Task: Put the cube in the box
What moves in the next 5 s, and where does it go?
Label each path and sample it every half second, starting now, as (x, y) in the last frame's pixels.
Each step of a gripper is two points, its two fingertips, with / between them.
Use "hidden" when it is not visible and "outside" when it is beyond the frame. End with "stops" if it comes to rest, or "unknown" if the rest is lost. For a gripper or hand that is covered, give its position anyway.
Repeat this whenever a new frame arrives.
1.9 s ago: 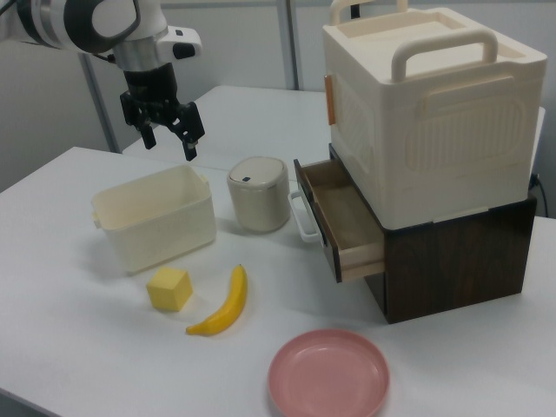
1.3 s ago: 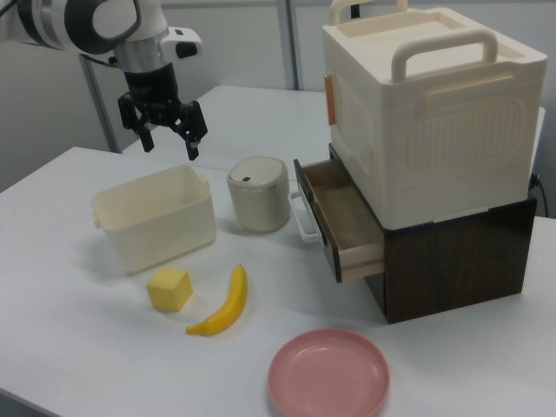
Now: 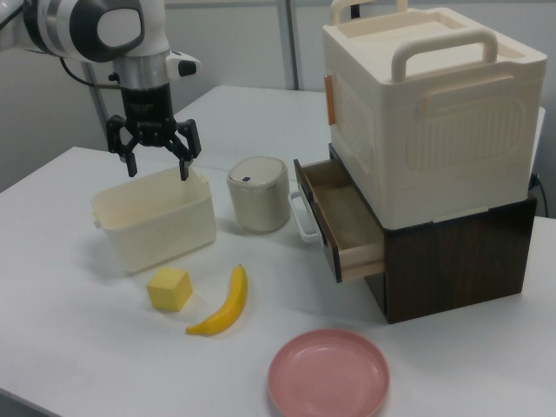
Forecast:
gripper: (184, 179)/(137, 176) (187, 190)/(135, 194) (194, 202)/(142, 203) (196, 216)/(151, 215) (191, 234)/(153, 229) (185, 250)/(148, 245) (179, 266)/(142, 262) (182, 275)/(145, 271) (185, 278)/(148, 275) stops

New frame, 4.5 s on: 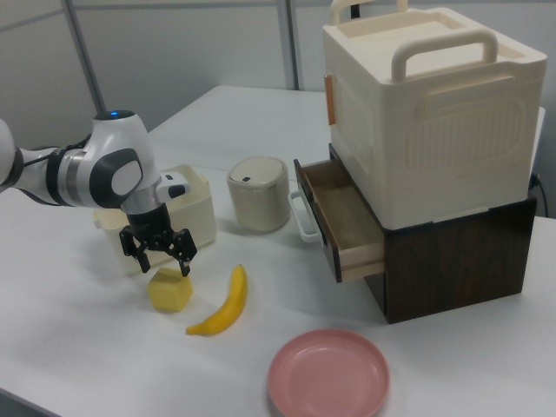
yellow cube: (169, 289) (169, 289) (169, 289) (170, 287) (174, 252) hidden hidden hidden hidden hidden hidden
gripper: (186, 275)/(149, 272) (187, 274)/(150, 272) (187, 278)/(150, 275) (184, 285)/(160, 284) (189, 256)/(168, 254) (176, 197)/(156, 195) (156, 170)/(135, 169) (161, 165)/(127, 165) (170, 173)/(138, 172) (193, 175)/(163, 168) (201, 183)/(169, 173)

